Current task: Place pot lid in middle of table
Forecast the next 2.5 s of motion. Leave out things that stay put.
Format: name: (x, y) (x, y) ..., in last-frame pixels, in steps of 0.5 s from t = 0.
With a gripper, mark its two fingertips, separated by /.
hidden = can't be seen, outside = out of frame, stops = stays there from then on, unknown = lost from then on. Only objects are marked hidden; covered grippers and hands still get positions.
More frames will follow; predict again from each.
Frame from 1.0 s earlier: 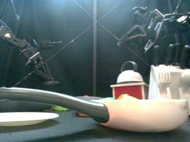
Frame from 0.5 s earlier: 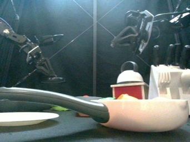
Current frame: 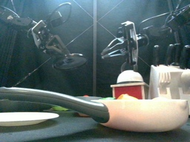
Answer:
black-rimmed glass pot lid: (70, 62) (84, 69) (85, 84) (83, 98) (76, 104) (72, 110)
left gripper: (68, 55)/(66, 57) (82, 62)/(80, 63) (80, 77)/(82, 77) (77, 90)/(81, 90) (73, 95)/(77, 94) (72, 96)/(76, 95)
right gripper: (102, 54)/(103, 58) (110, 55)/(111, 58) (114, 56)/(114, 60) (116, 58)/(117, 61) stops

